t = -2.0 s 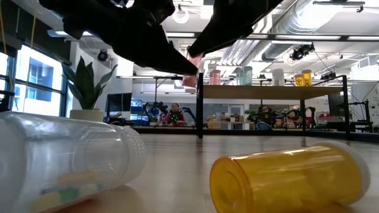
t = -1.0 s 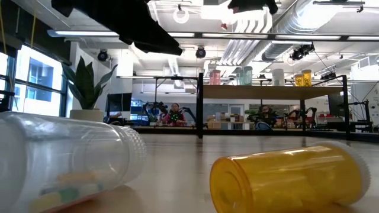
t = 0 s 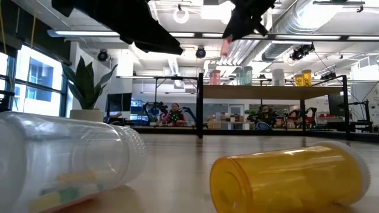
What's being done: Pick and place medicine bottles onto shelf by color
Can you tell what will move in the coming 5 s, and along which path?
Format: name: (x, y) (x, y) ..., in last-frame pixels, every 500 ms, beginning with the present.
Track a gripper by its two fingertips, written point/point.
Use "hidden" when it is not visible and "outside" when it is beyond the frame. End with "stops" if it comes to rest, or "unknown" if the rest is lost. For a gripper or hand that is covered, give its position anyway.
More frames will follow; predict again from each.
pink medicine bottle: (226, 47) (223, 64) (221, 75) stops
amber medicine bottle: (290, 180) (290, 180) (290, 180) (290, 180) (290, 180) (290, 180) (290, 180) (290, 180) (290, 180) (288, 178) (283, 176)
robot's left gripper: (184, 53)/(183, 50) (182, 57)/(180, 54) (182, 57)/(180, 54) (182, 57)/(180, 54) (181, 60)/(178, 58) (175, 69)/(173, 65) (165, 66)/(156, 58) stops
robot's right gripper: (223, 38)/(227, 41) (218, 66)/(222, 68) (217, 70)/(221, 72) (216, 71)/(223, 73) (220, 46)/(225, 52) (235, 18)/(237, 27) (254, 19)/(248, 30) (282, 25)/(248, 49) (322, 53)/(254, 84) (348, 181)/(266, 174) (309, 194)/(272, 188)

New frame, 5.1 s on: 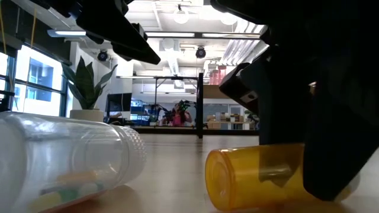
amber medicine bottle: (282, 176) (240, 69) (215, 14) (209, 14) (207, 4) (205, 2) (205, 2) (205, 3) (205, 3) (205, 5) (209, 7)
robot's left gripper: (164, 65)/(156, 57) (162, 65)/(152, 55) (174, 39)/(165, 17) (188, 34)/(185, 8) (197, 23)/outside (204, 28)/outside (208, 19)/outside (208, 16)/outside (207, 13)/(207, 2) (208, 14)/(208, 3) (207, 24)/(207, 15)
robot's right gripper: (305, 191)/(275, 187) (255, 83)/(238, 91) (220, 26)/(213, 27) (215, 18)/(210, 10) (213, 7)/outside (212, 8)/outside (212, 7)/outside (210, 11)/(205, 2) (210, 11)/(205, 2) (210, 12)/outside outside

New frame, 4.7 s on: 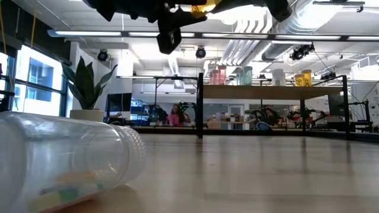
amber medicine bottle: (205, 7) (211, 8) (211, 5) (221, 5) (227, 3) hidden hidden hidden hidden (239, 3) (254, 14)
robot's left gripper: (208, 18)/(208, 7) (209, 21)/(209, 13) (212, 13)/(211, 6) (233, 21)/(232, 14) (239, 6)/outside (240, 0)/outside outside outside outside (239, 12)/outside (238, 18)/(236, 0)
robot's right gripper: (211, 12)/outside outside outside outside outside outside outside outside outside outside outside

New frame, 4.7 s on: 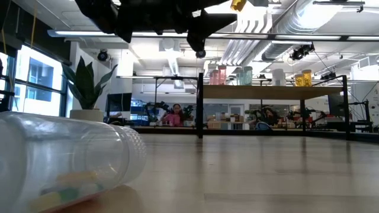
amber medicine bottle: (239, 3) (265, 21) (291, 40) (306, 51) (319, 58) (319, 63) (315, 69) (313, 75) stops
robot's right gripper: outside (267, 4)/(269, 6) (286, 35)/(292, 35) (303, 48)/(309, 48) (309, 46)/(315, 46) (315, 56)/(323, 57) (311, 62)/(319, 63) (309, 71)/(316, 71) (307, 72)/(315, 72) (306, 72)/(316, 72) (304, 68)/(314, 68)

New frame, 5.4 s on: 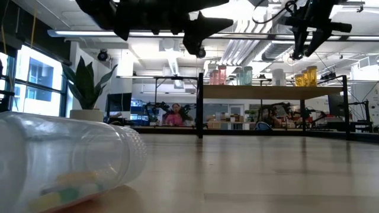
clear medicine bottle: (282, 79) (282, 79) (282, 79) (282, 79) (282, 79) (282, 79) (282, 79) (280, 79) (279, 79) (275, 79) (272, 79)
robot's left gripper: (235, 24)/(233, 6) (217, 20)/(213, 4) (210, 42)/(210, 29) (211, 41)/(210, 28) (211, 41)/(210, 28) (211, 38)/(210, 25) stops
robot's right gripper: (297, 57)/(307, 58) (264, 39)/(271, 42) (265, 57)/(273, 59) (272, 66)/(280, 67) (283, 68)/(291, 68) (287, 69)/(289, 69) (292, 73)/(293, 73) (288, 78)/(288, 78) (286, 78)/(286, 78) (283, 78)/(283, 78) (279, 78)/(279, 78)

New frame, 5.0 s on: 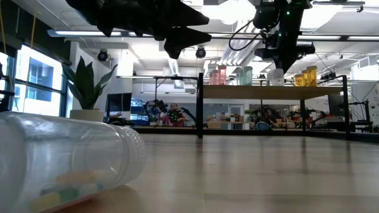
robot's left gripper: (211, 38)/(211, 25) (210, 37)/(209, 24) (193, 35)/(189, 20) (171, 72)/(167, 60) (142, 93)/(137, 85) (138, 96)/(133, 90) (138, 96)/(133, 90) (139, 95)/(135, 89) stops
robot's right gripper: (280, 78)/(280, 78) (282, 68)/(282, 68) (272, 42)/(272, 42) (265, 32)/(265, 32) (233, 21)/(232, 23) outside (177, 3)/(143, 16) outside (120, 43)/(92, 54) (114, 137)/(84, 132) (112, 185)/(85, 176)

